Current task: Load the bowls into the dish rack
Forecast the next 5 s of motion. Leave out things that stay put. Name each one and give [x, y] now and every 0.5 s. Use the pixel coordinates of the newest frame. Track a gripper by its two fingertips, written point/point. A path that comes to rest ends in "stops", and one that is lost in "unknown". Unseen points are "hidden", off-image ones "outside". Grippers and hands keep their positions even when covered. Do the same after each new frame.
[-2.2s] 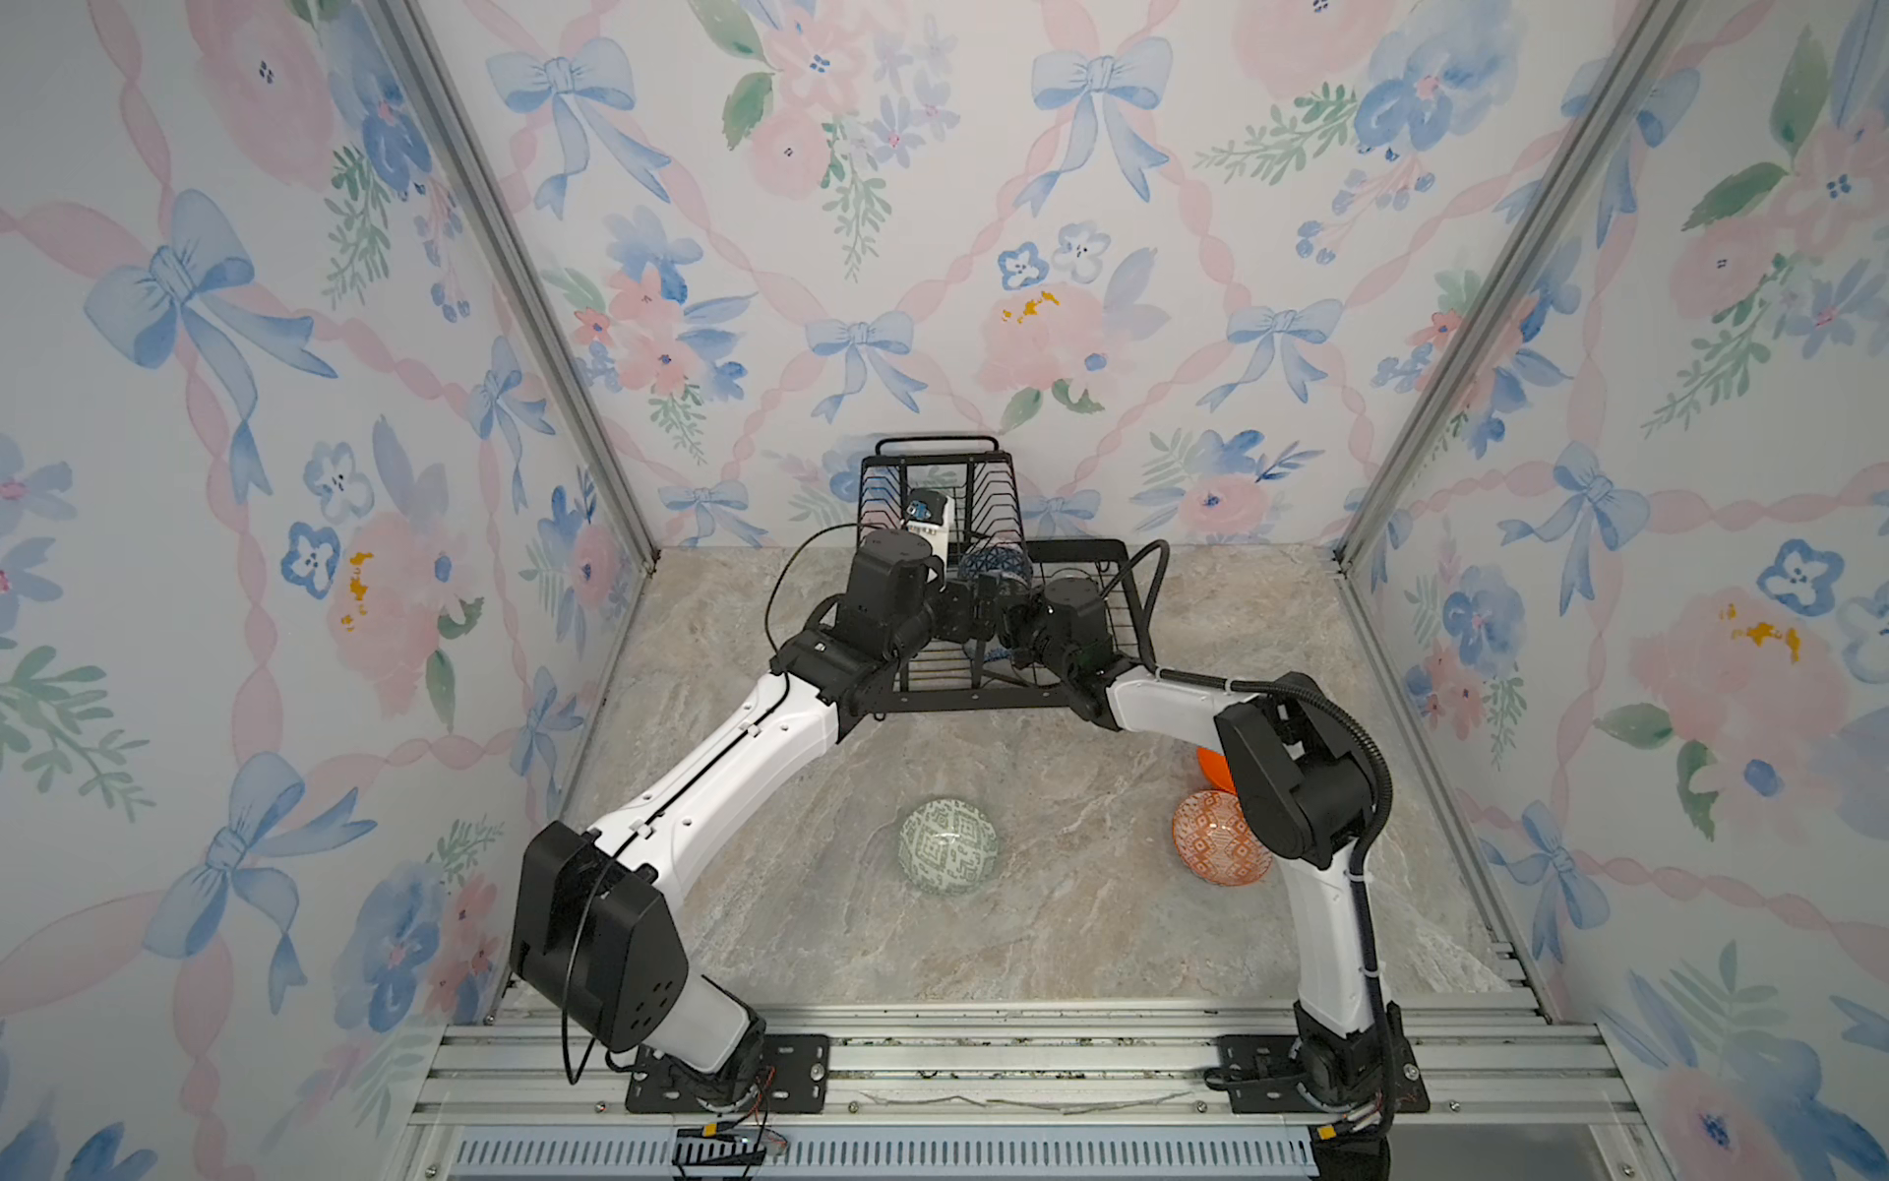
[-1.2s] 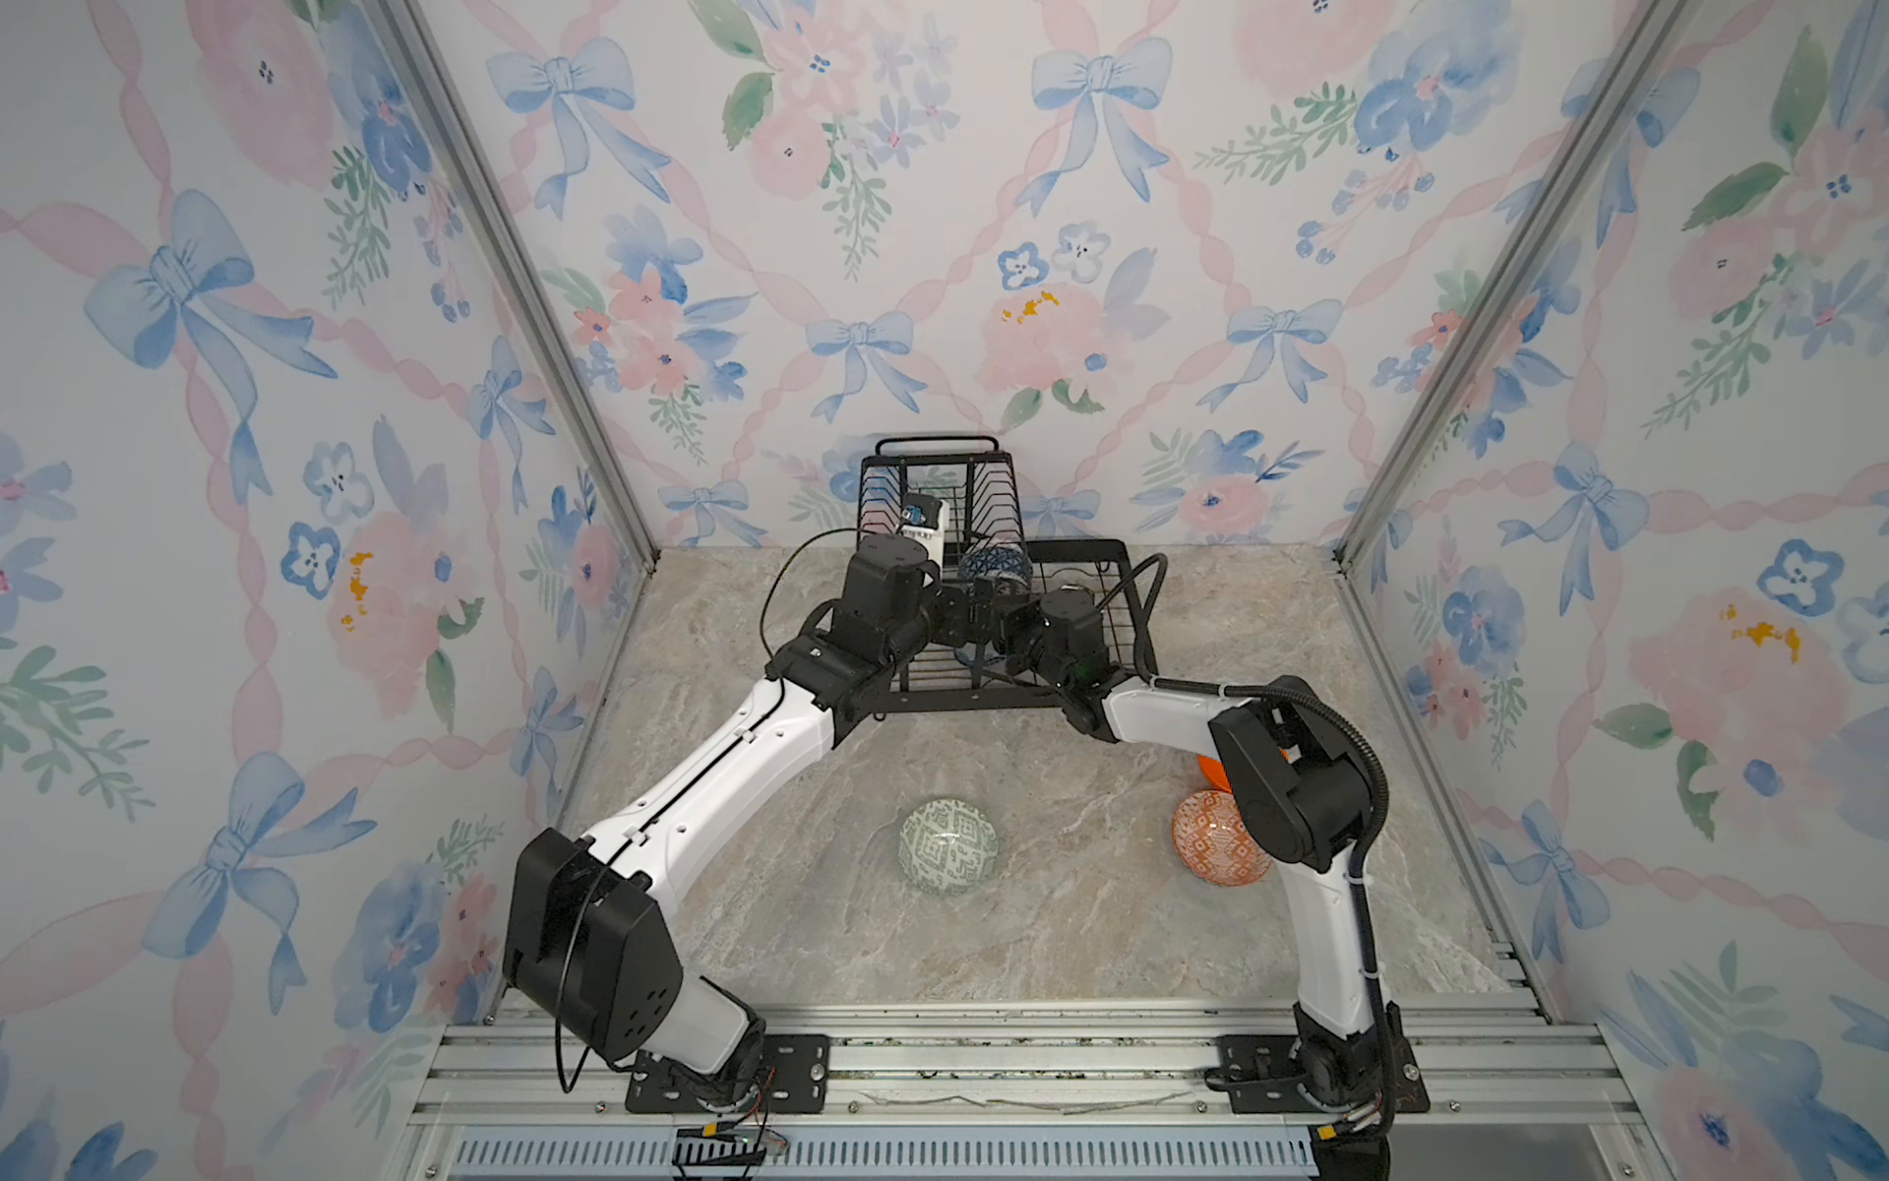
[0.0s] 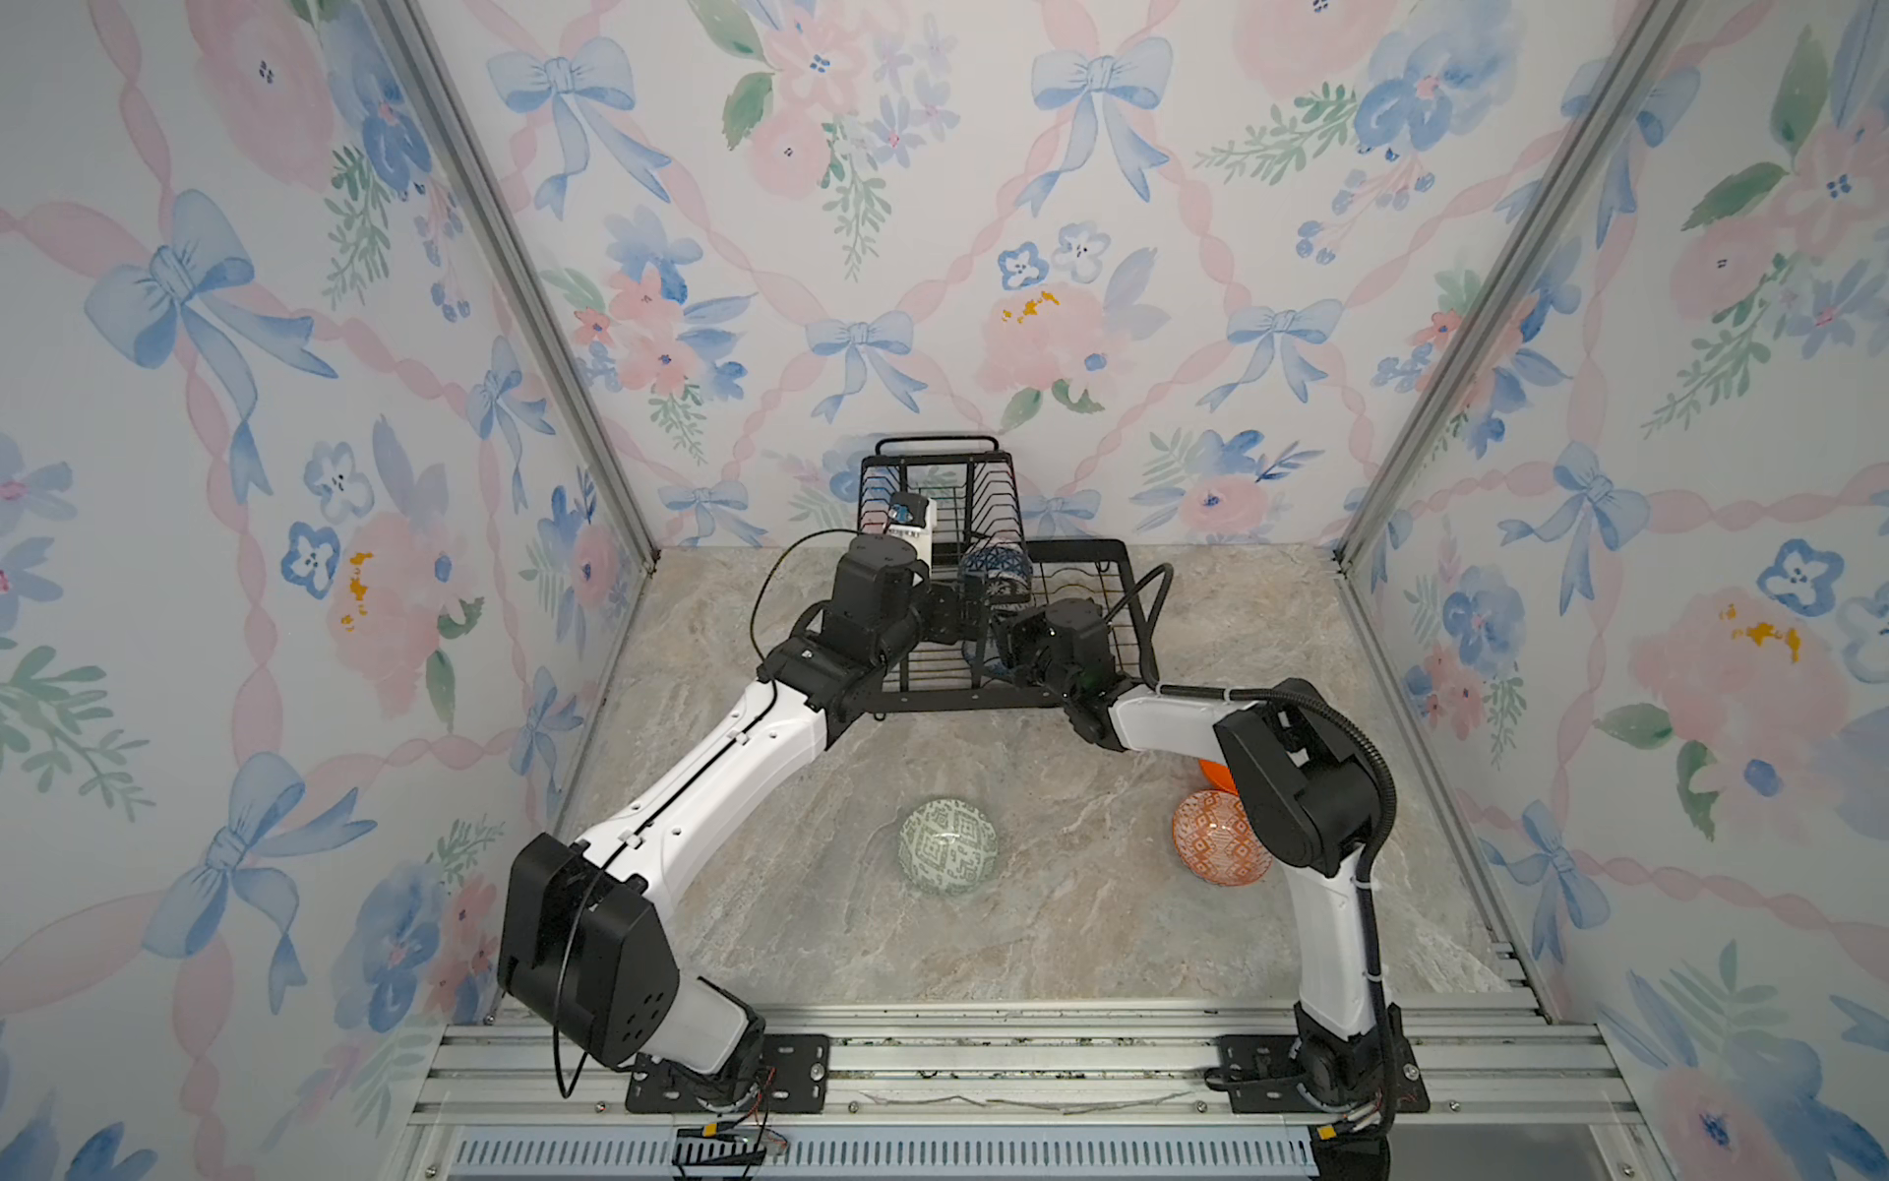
robot's left gripper: [909, 568]/[984, 575] [910, 568]/[985, 576] [908, 567]/[983, 575] [908, 567]/[982, 574] [905, 572]/[979, 578] [894, 622]/[967, 628] [870, 714]/[942, 714] [891, 814]/[960, 802] [886, 873]/[947, 855] [904, 862]/[933, 854] [929, 831]/[936, 829]
robot's right gripper: [990, 613]/[991, 621] [989, 613]/[991, 627] [990, 609]/[992, 626] [1004, 608]/[1007, 628] [1013, 609]/[1016, 632] [1034, 602]/[1041, 649] [1049, 596]/[1080, 646] [1081, 624]/[1146, 638] [1115, 674]/[1185, 681] [1125, 678]/[1176, 712] [1108, 674]/[1162, 703]

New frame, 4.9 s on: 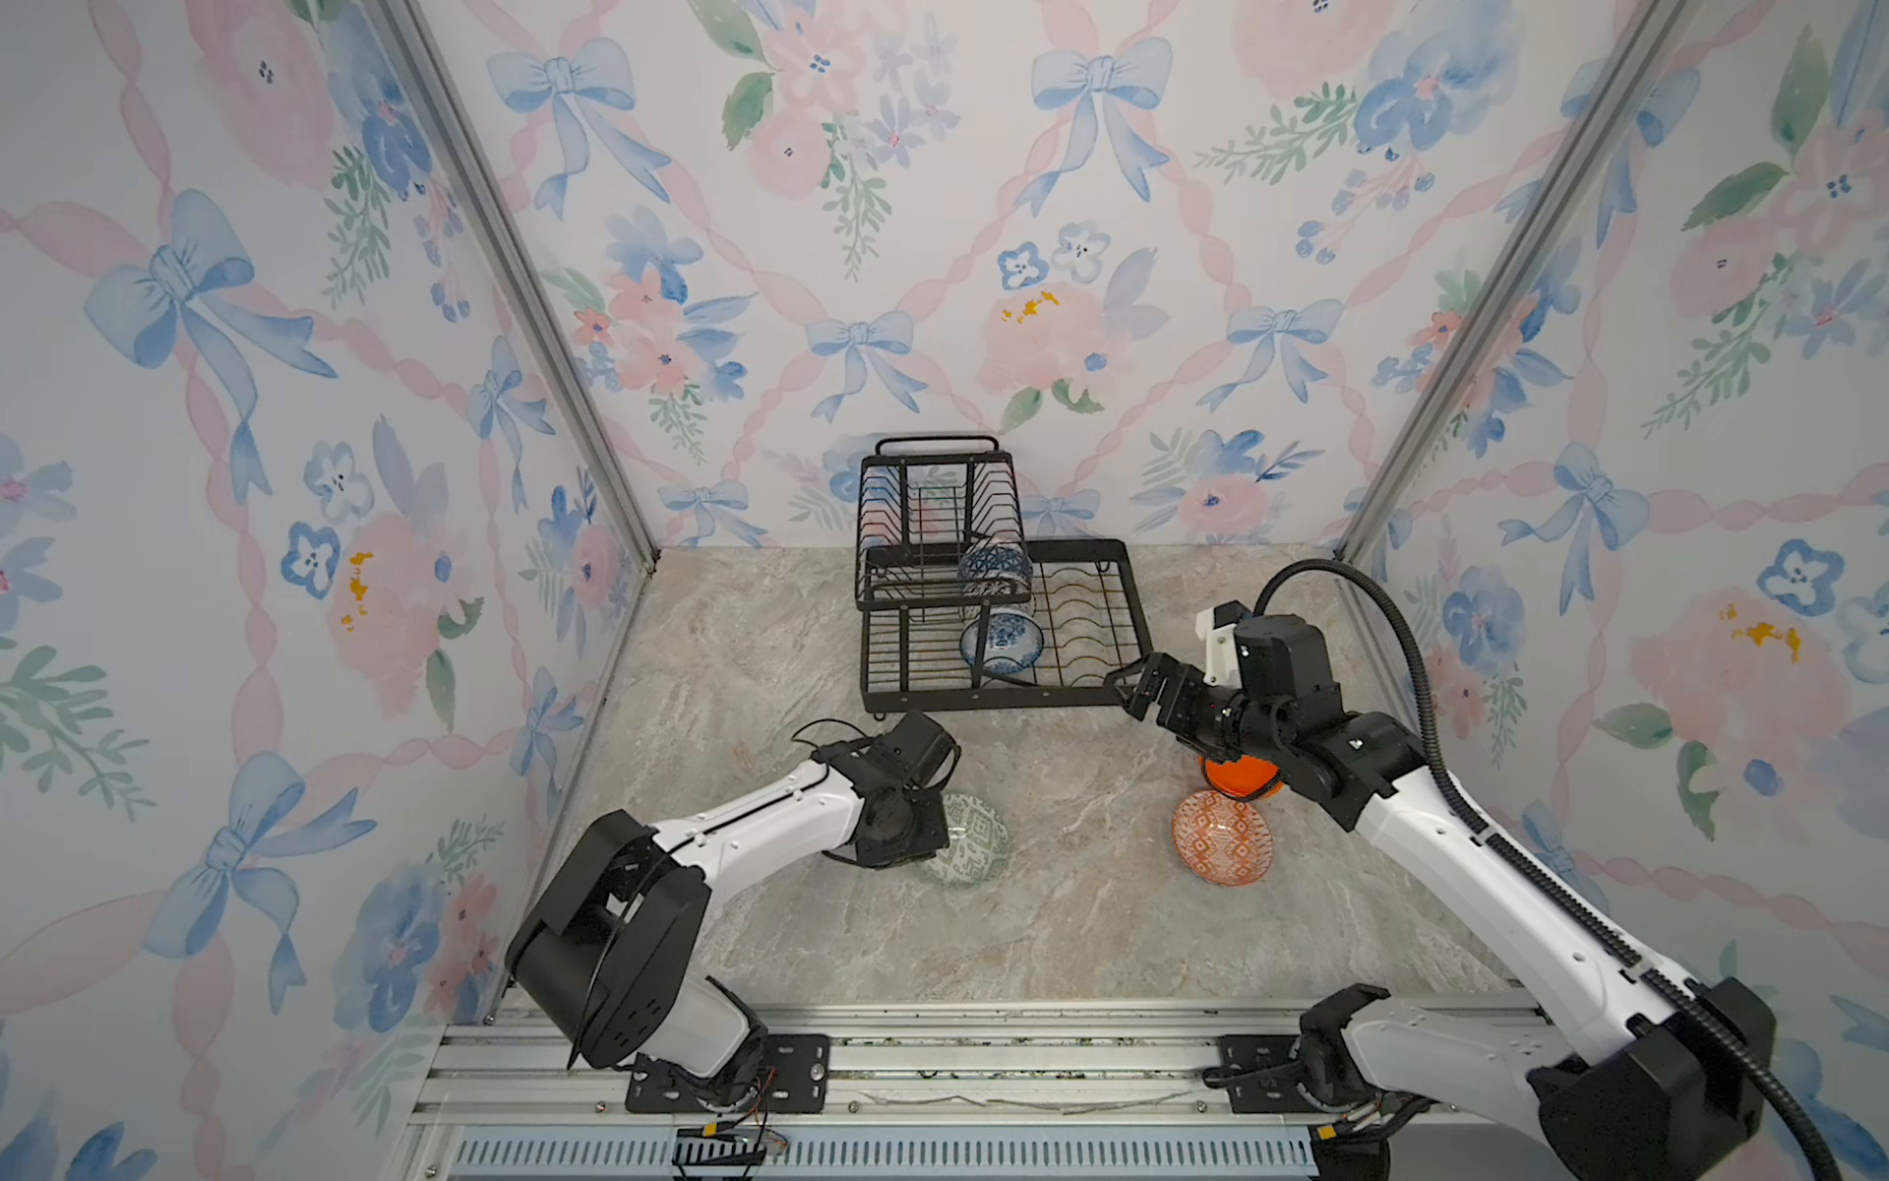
green patterned bowl: [956, 839] [976, 788] [1007, 736] [1058, 698] [1076, 689] [1080, 683] [1080, 682] [1080, 682] [1080, 682] [1076, 681] [1060, 670]
robot's left gripper: [920, 845]/[931, 842] [945, 789]/[946, 788] [965, 748]/[966, 748] [1028, 712]/[1028, 712] [1034, 693]/[1035, 693] [1031, 693]/[1043, 688] [1021, 682]/[1042, 672] [1025, 684]/[1042, 675] [1038, 692]/[1038, 692] [1030, 694]/[1030, 694] [1014, 691]/[1015, 691]
robot's right gripper: [1107, 681]/[1160, 711] [1104, 676]/[1160, 704] [1072, 720]/[1128, 730] [1083, 719]/[1125, 725] [1095, 694]/[1106, 696] [1100, 691]/[1107, 692] [1102, 693]/[1108, 694] [1102, 688]/[1108, 689] [1106, 687]/[1112, 689] [1095, 682]/[1108, 686] [1092, 672]/[1117, 680]

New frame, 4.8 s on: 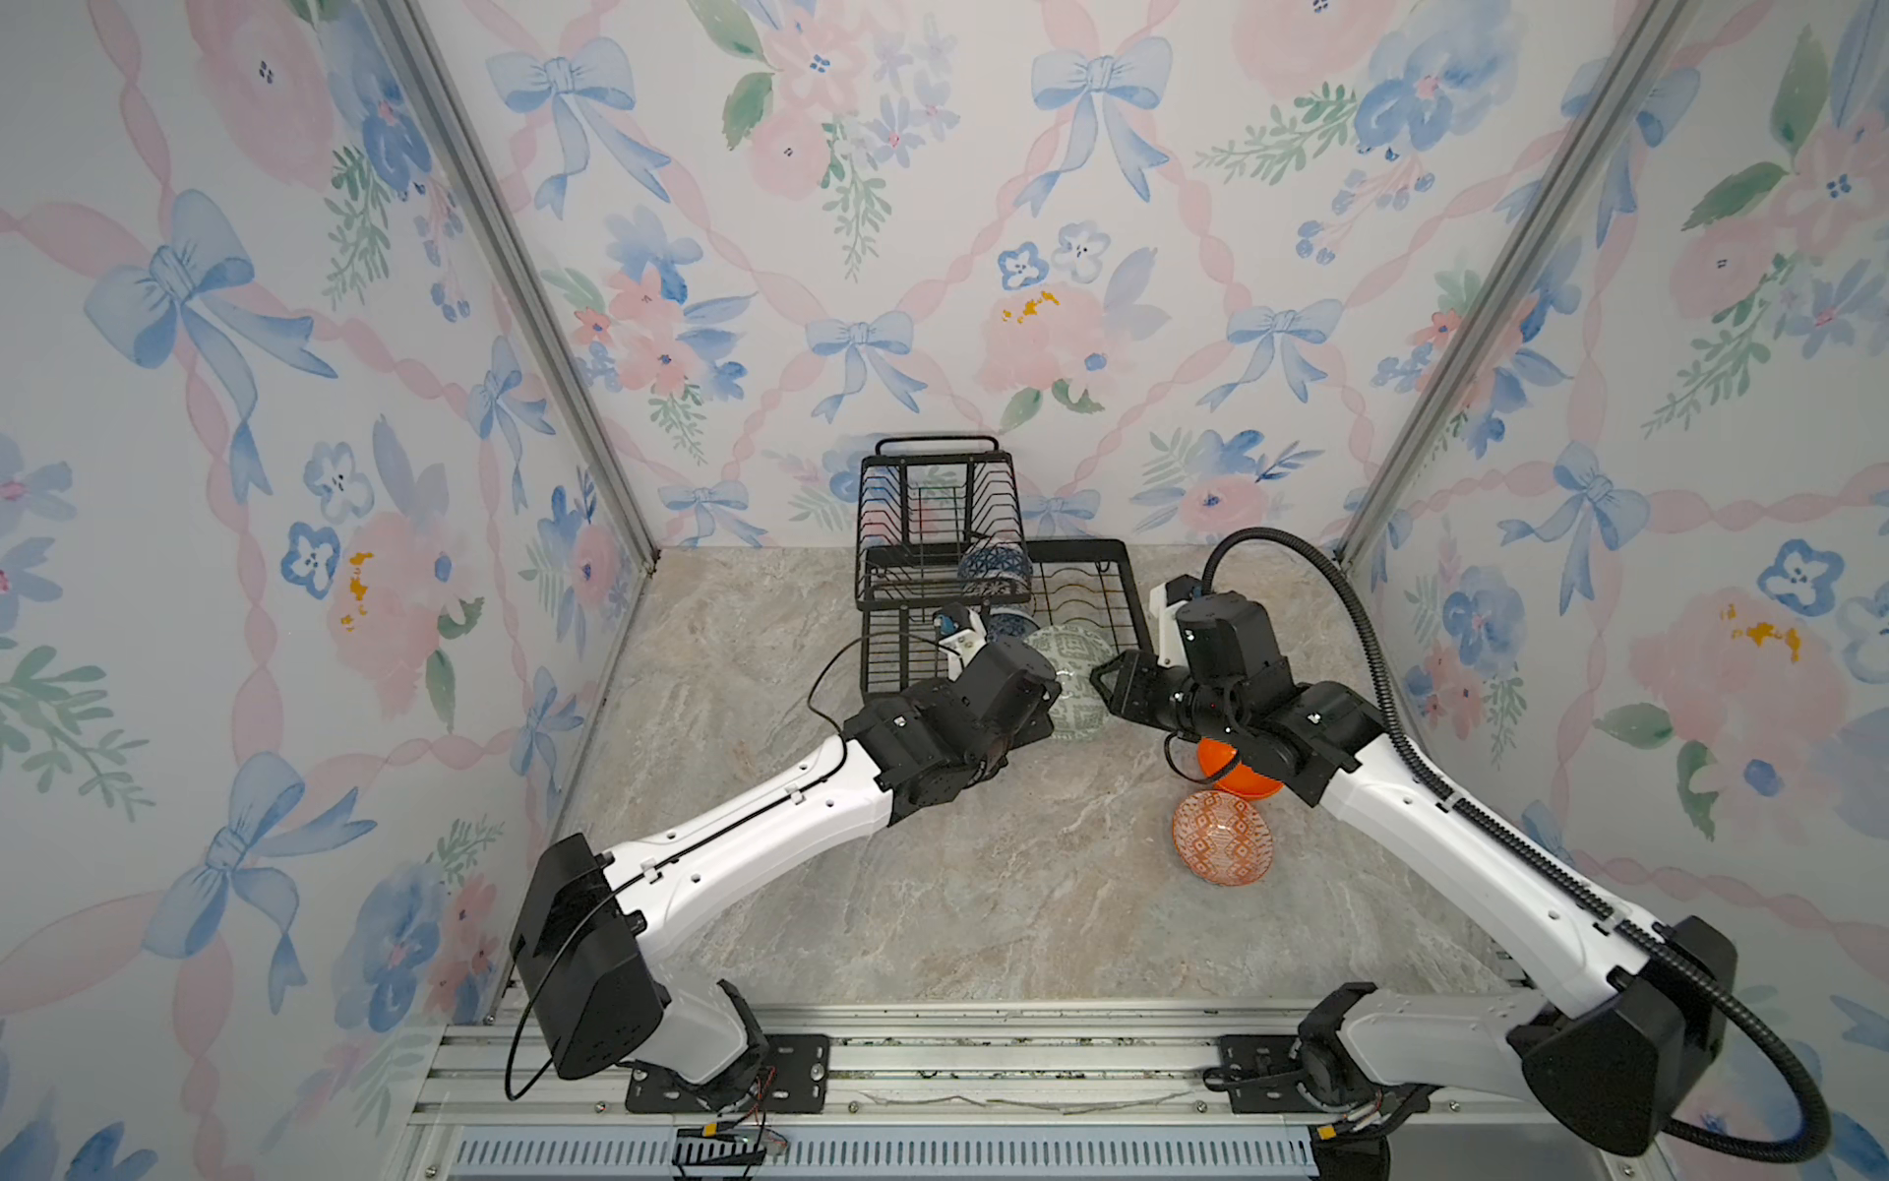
green patterned bowl: [1068, 679] [1048, 655] [1036, 590] [1051, 567] [1054, 555] [1054, 554] [1046, 552] [1055, 554] [1082, 561] [1131, 547] [1149, 535]
robot's left gripper: [1021, 694]/[1021, 694] [999, 675]/[999, 675] [987, 608]/[987, 608] [1002, 573]/[1002, 573] [1007, 562]/[1007, 562] [1011, 568]/[1011, 568] [997, 571]/[1004, 570] [977, 584]/[1035, 570] [971, 602]/[1056, 587] [1015, 576]/[1102, 567] [990, 537]/[1066, 531]
robot's right gripper: [1092, 675]/[1113, 681] [1100, 620]/[1154, 650] [1118, 479]/[1137, 548] [1061, 463]/[1057, 540] [1075, 474]/[1071, 525] [1064, 490]/[1063, 507] [1047, 496]/[1046, 501] [1062, 490]/[1062, 494] [1097, 514]/[1097, 517] [1140, 493]/[1139, 497] [1166, 487]/[1166, 490]

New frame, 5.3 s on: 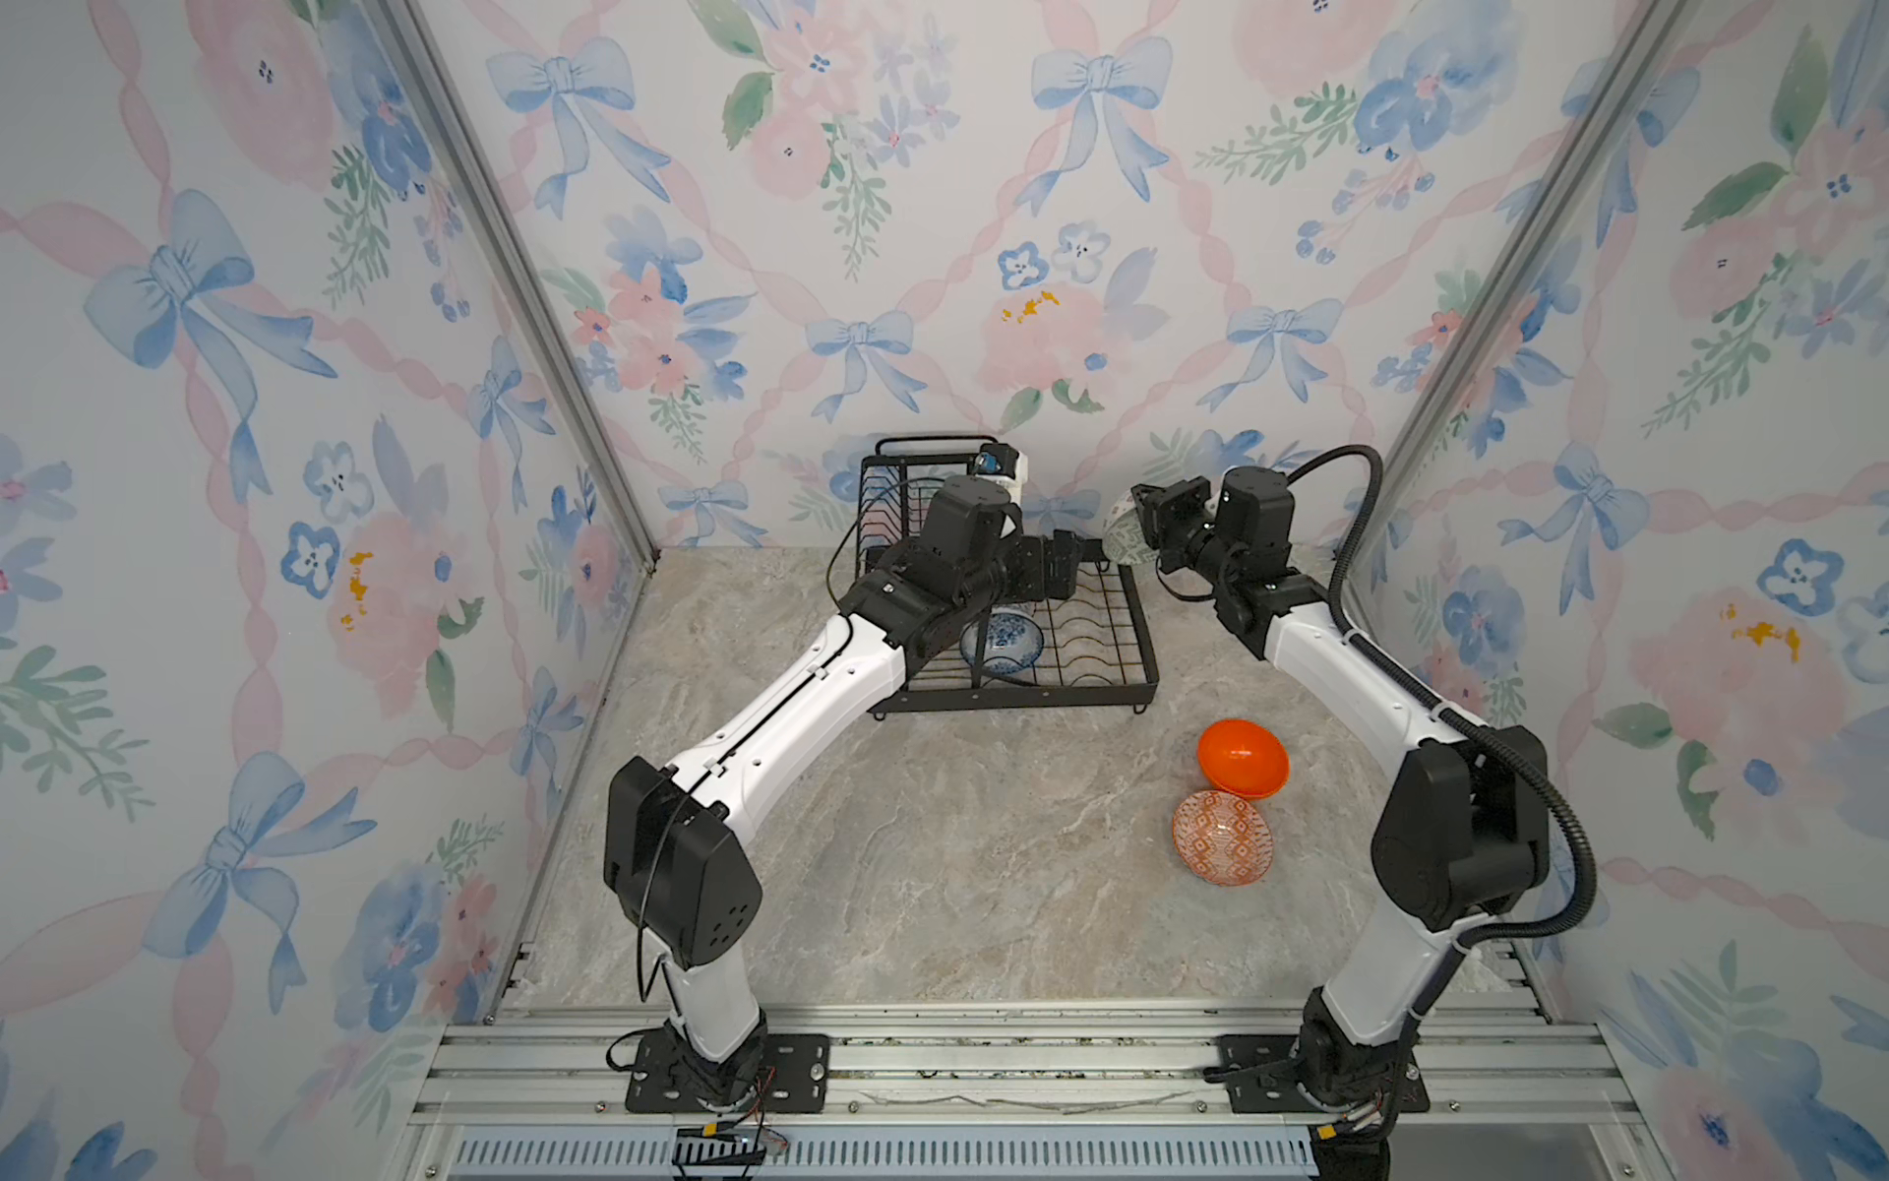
green patterned bowl: [1128, 528] [1106, 534] [1085, 540] [1083, 551] hidden hidden hidden hidden hidden hidden hidden
robot's right gripper: [1135, 488]/[1135, 491] [1094, 502]/[1094, 505] [1082, 505]/[1083, 507] [1083, 511]/[1084, 513] [1070, 523]/[1071, 525] [1058, 526]/[1059, 528] [1056, 526]/[1056, 527] [1057, 536]/[1058, 538] stops

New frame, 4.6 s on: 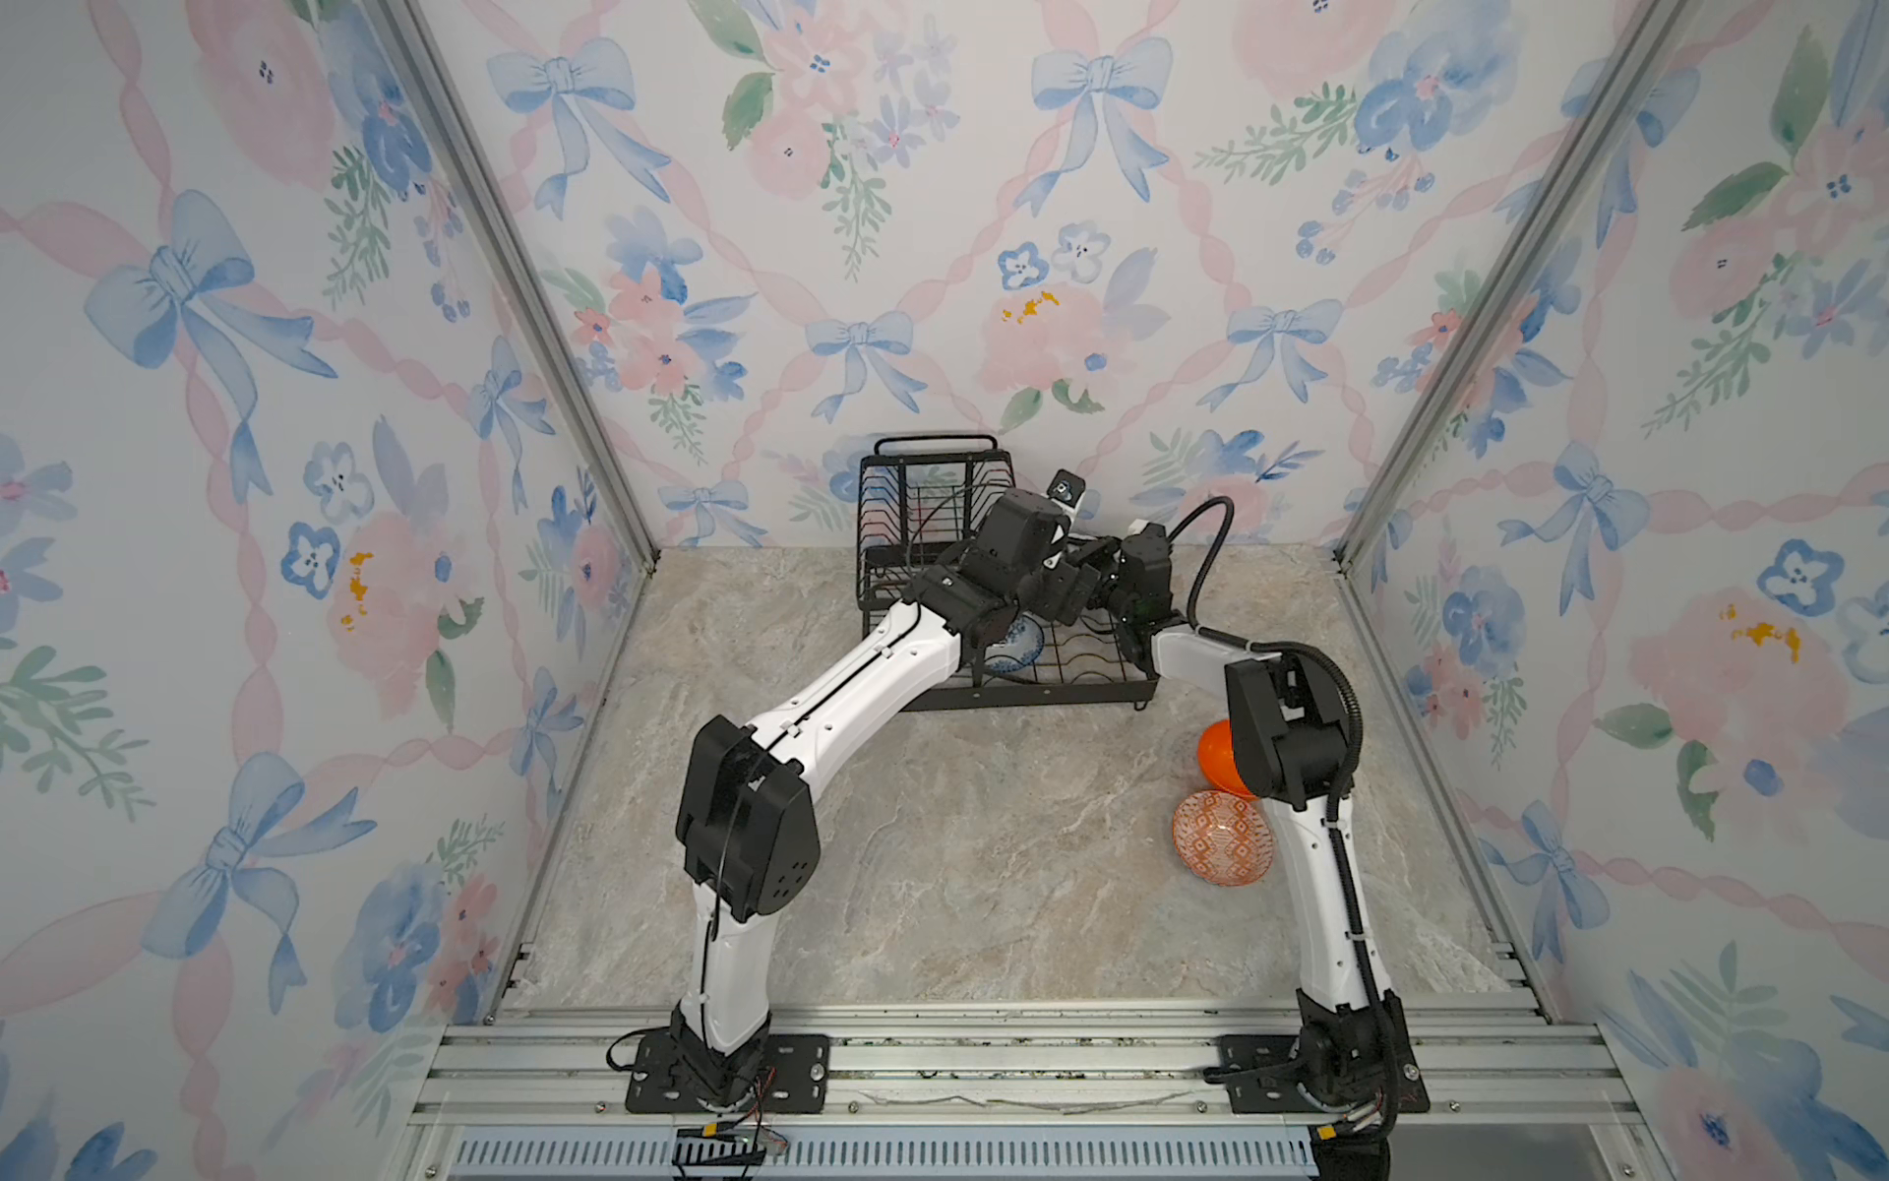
robot's left gripper: [1017, 535]/[1085, 567] [1016, 537]/[1085, 570] [1015, 541]/[1083, 574] [1015, 541]/[1083, 574] [1015, 541]/[1083, 574] [1017, 542]/[1085, 574] [1019, 543]/[1087, 575] [1020, 547]/[1090, 577] [1040, 557]/[1111, 590] [1090, 534]/[1168, 565] [1163, 586]/[1246, 625]
robot's right gripper: [1061, 539]/[1063, 543] [1062, 541]/[1064, 548] [1062, 543]/[1065, 552] [1064, 542]/[1068, 554] [1065, 541]/[1069, 555] [1067, 534]/[1070, 548] [1069, 526]/[1072, 541] [1075, 526]/[1080, 546] [1100, 539]/[1112, 568] [1185, 524]/[1206, 576] [1229, 569]/[1266, 621]

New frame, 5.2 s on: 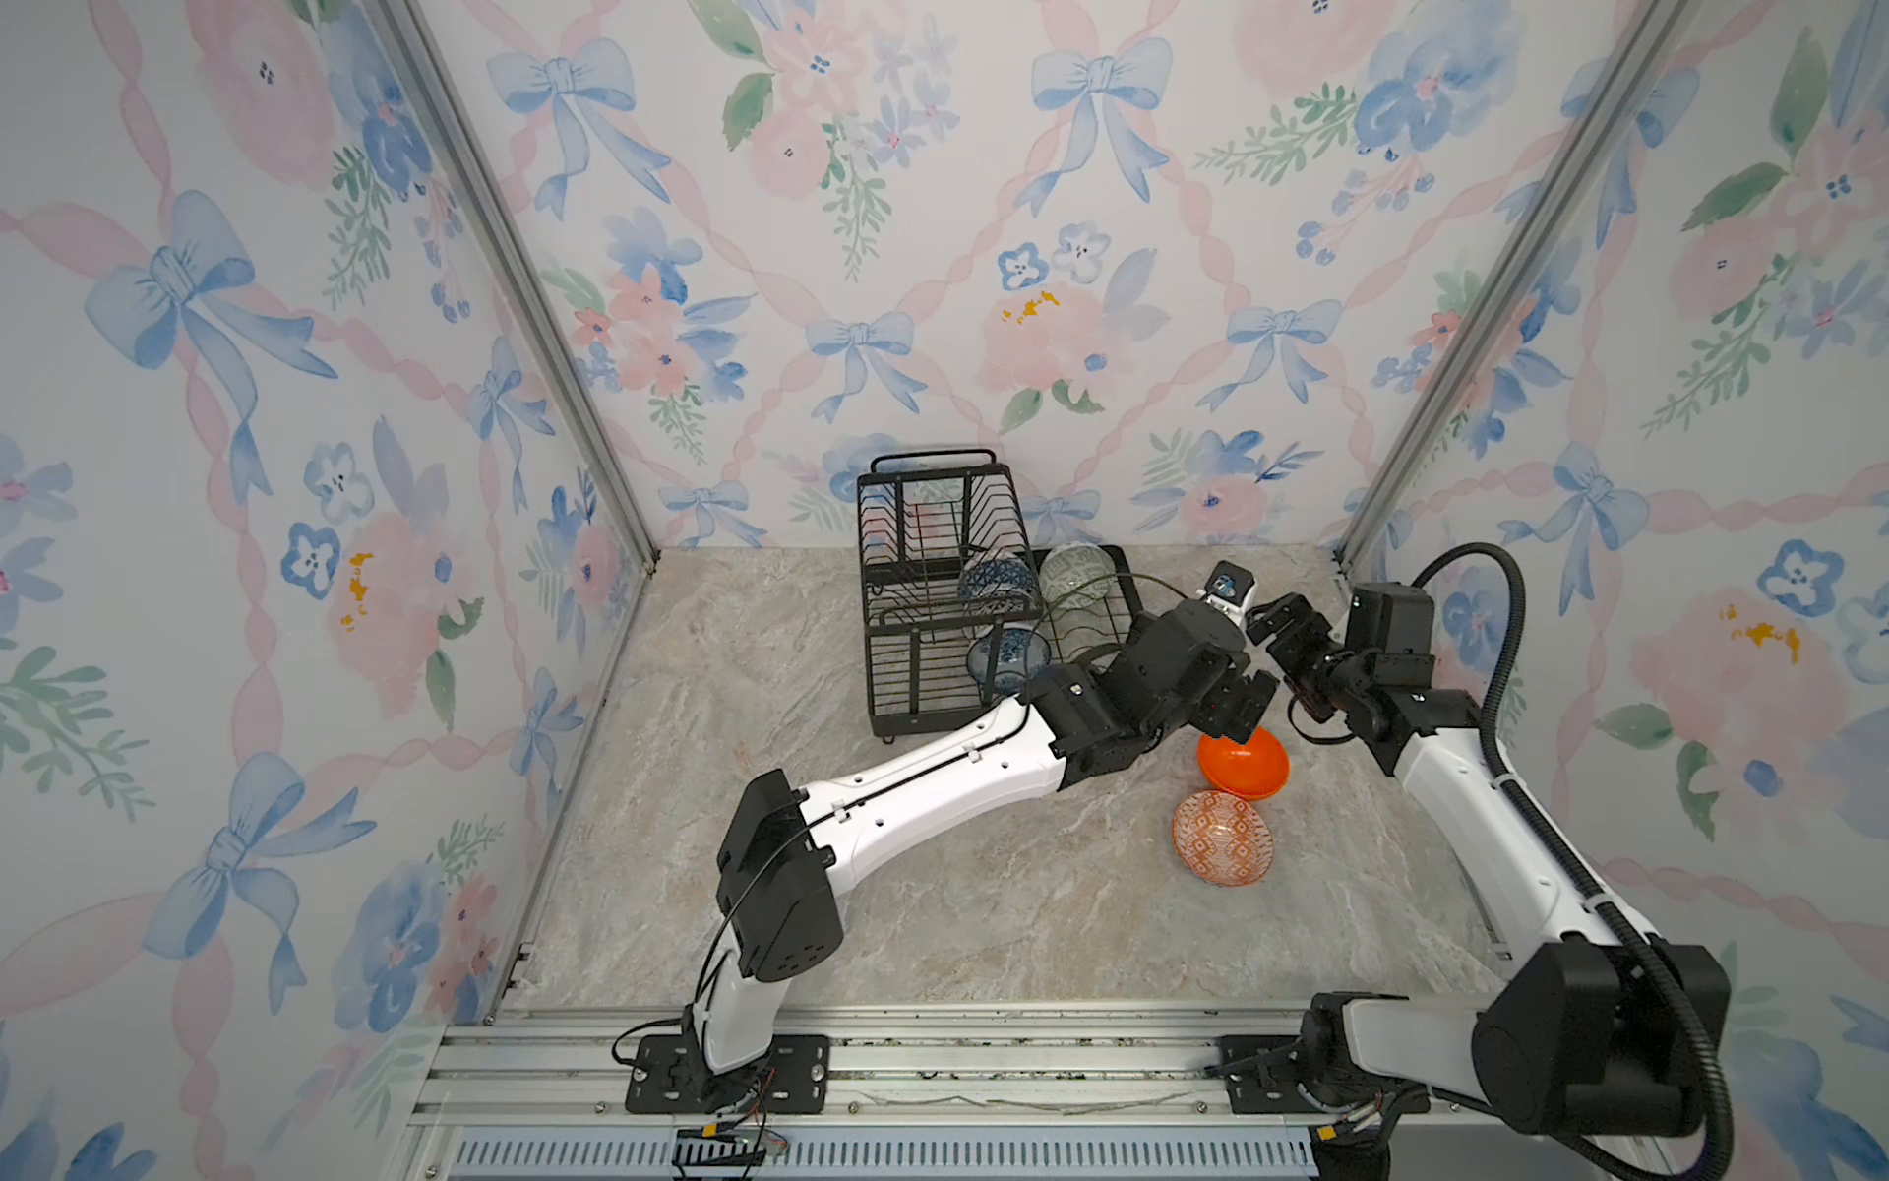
red patterned bowl: [1222, 839] [1222, 839] [1221, 839] [1216, 837] [1198, 830] [1190, 782] [1183, 717] [1175, 661] [1163, 645] [1147, 643] [1136, 644]
robot's left gripper: [1183, 634]/[1267, 673] [1143, 706]/[1223, 740] [1123, 735]/[1201, 766] [1108, 746]/[1187, 771] [1104, 739]/[1183, 761] [1103, 740]/[1182, 760] [1097, 697]/[1176, 711] [1101, 650]/[1161, 653] [1106, 648]/[1139, 648] [1104, 648]/[1114, 647] [1087, 643]/[1090, 643]
robot's right gripper: [1247, 613]/[1289, 666] [1233, 747]/[1289, 789] [1230, 806]/[1274, 836] [1224, 831]/[1254, 855] [1225, 831]/[1239, 843] [1214, 824]/[1219, 827] [1201, 758]/[1204, 761] [1200, 668]/[1202, 670] [1182, 656]/[1186, 658] [1174, 652]/[1179, 654] [1158, 648]/[1166, 650]

